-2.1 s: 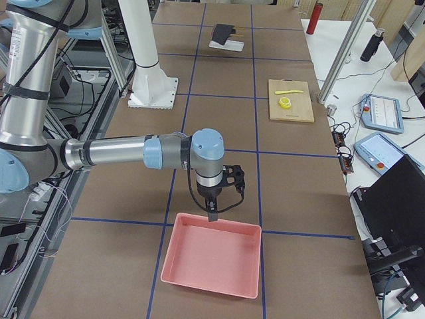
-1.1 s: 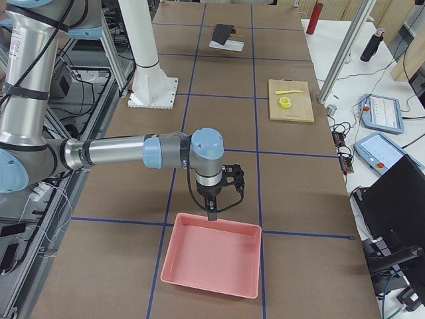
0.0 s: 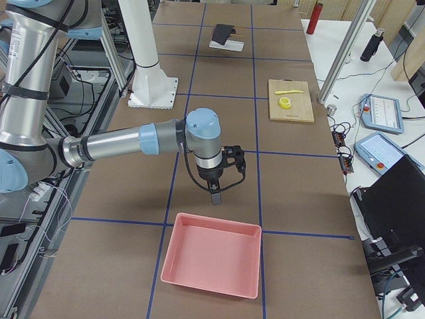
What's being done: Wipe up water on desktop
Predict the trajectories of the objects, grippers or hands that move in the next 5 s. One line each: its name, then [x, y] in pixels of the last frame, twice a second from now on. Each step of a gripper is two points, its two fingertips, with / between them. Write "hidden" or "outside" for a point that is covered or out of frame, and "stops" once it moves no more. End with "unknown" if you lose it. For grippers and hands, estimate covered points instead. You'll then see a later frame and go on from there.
grey and pink cloth: [223, 33] [223, 33] [223, 33] [223, 33] [223, 33] [223, 33] [223, 33] [223, 33] [226, 33] [230, 32] [233, 31]
robot's left gripper: outside outside outside [234, 7]/[232, 10] [230, 18]/[228, 20] [230, 24]/[228, 26] [229, 27]/[228, 29] [229, 29]/[228, 29] [229, 28]/[229, 28] [231, 27]/[230, 27] [235, 26]/[235, 26]
robot's right gripper: [212, 181]/[217, 203] [217, 177]/[222, 199] [223, 166]/[228, 187] [228, 157]/[231, 177] [231, 155]/[233, 174] [231, 155]/[234, 174] [231, 155]/[234, 174] [232, 155]/[235, 173] [232, 155]/[235, 173] [232, 154]/[235, 173] [234, 149]/[239, 168]

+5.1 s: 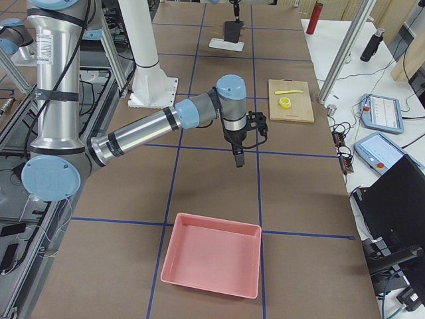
grey and pink cloth: [233, 31] [241, 39] [249, 46] [253, 52] [250, 56] [247, 58] [244, 60] [241, 61] [238, 65] [237, 71] [236, 78]
robot's left gripper: [236, 25]/[236, 26] [246, 25]/[246, 25] [254, 36]/[254, 36] [253, 52]/[253, 52] [252, 50]/[252, 50] [250, 46]/[250, 46] [245, 50]/[245, 50] [241, 52]/[242, 52] [241, 51]/[241, 51] [236, 52]/[242, 48] [232, 53]/[241, 49]
robot's right gripper: [235, 148]/[240, 166] [242, 127]/[250, 142] [242, 104]/[253, 117] [241, 95]/[252, 104] [236, 88]/[247, 95] [232, 81]/[242, 87] [229, 76]/[238, 81] [231, 74]/[237, 78] [234, 77]/[234, 77] [235, 76]/[235, 77] [241, 76]/[241, 77]

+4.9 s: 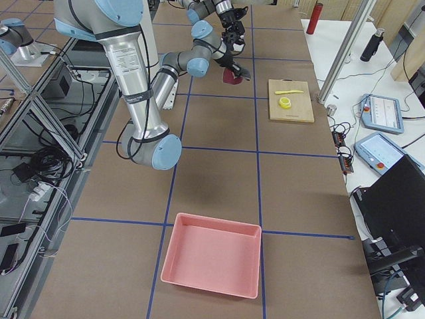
grey and pink cloth: [235, 75] [242, 92] [248, 109] [247, 134] [240, 154] [238, 165] [243, 169] [244, 156] [240, 148] [234, 144] [228, 139]
robot's left gripper: [232, 53]/[241, 47] [234, 49]/[238, 50] [237, 27]/[236, 31] [236, 8]/[233, 14] outside/[230, 3] stops
robot's right gripper: [239, 76]/[239, 76] [249, 87]/[249, 87] [253, 111]/[254, 111] [252, 136]/[253, 136] [243, 157]/[244, 158] [236, 173]/[236, 173] [246, 174]/[246, 174] [245, 158]/[246, 158] [242, 130]/[242, 131] [237, 114]/[237, 114] [228, 137]/[228, 137]

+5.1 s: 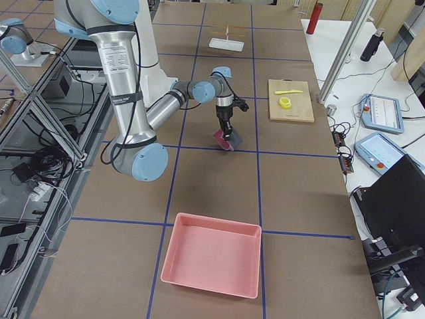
grey and pink cloth: [228, 139] [227, 136] [226, 133] [222, 122] [216, 118] [212, 142] [209, 166] [210, 157] [212, 136] [213, 107] [222, 111]
robot's right gripper: [226, 141]/[226, 141] [216, 170]/[217, 170] [223, 149]/[224, 150] [220, 117]/[220, 117] [214, 117]/[214, 117] [212, 142]/[212, 142] [206, 171]/[207, 171] [210, 162]/[210, 162] [207, 136]/[207, 136] [208, 107]/[208, 107] [224, 94]/[225, 94]

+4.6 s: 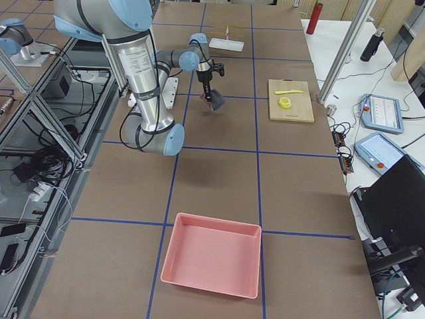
grey and pink cloth: [213, 99] [225, 116] [237, 133] [213, 180] [197, 218] [194, 245] [190, 255] stops
robot's right gripper: [210, 101]/[210, 101] [231, 97]/[231, 97] [240, 127]/[241, 128] [211, 183]/[212, 184] [187, 237]/[187, 238] [183, 255]/[183, 256] [192, 237]/[194, 254] [216, 214]/[213, 240] [232, 193]/[229, 215] [221, 198]/[221, 221] [213, 194]/[214, 216]

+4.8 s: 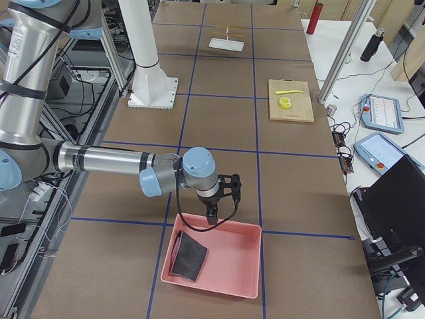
robot's right gripper: [215, 197]/[216, 220] [210, 193]/[212, 215] [206, 202]/[207, 225] [213, 195]/[213, 218] [215, 192]/[216, 214] [215, 191]/[216, 214] [215, 191]/[216, 214] [215, 191]/[216, 214] [214, 191]/[215, 213] [215, 190]/[216, 212] [215, 187]/[217, 210]

